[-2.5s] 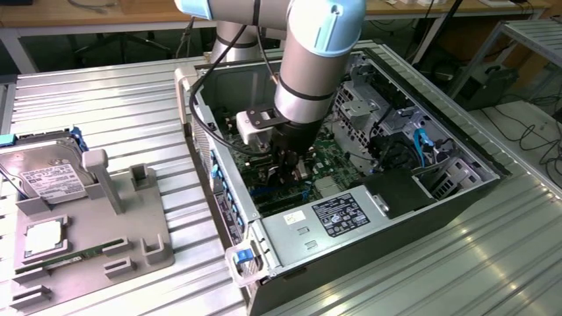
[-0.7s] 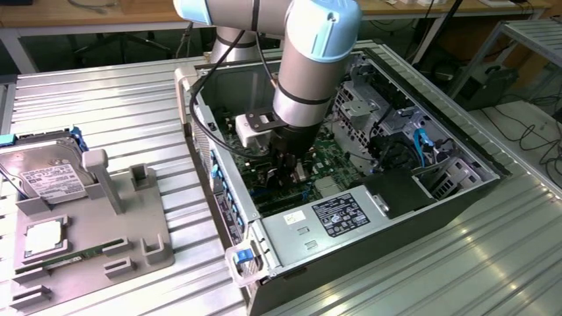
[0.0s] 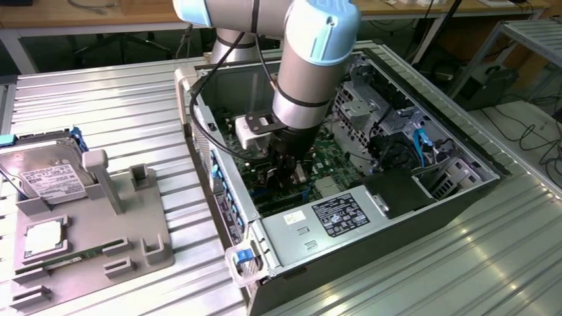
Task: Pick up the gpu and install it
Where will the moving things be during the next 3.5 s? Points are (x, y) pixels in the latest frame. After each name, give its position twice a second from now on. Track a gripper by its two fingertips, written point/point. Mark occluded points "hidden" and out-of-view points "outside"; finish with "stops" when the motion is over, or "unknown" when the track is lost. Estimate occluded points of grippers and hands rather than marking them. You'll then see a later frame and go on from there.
gripper: (276, 180)/(280, 188) (277, 175)/(282, 186) (279, 167)/(284, 178) (281, 159)/(287, 170) (283, 156)/(287, 165) (285, 160)/(285, 161) stops

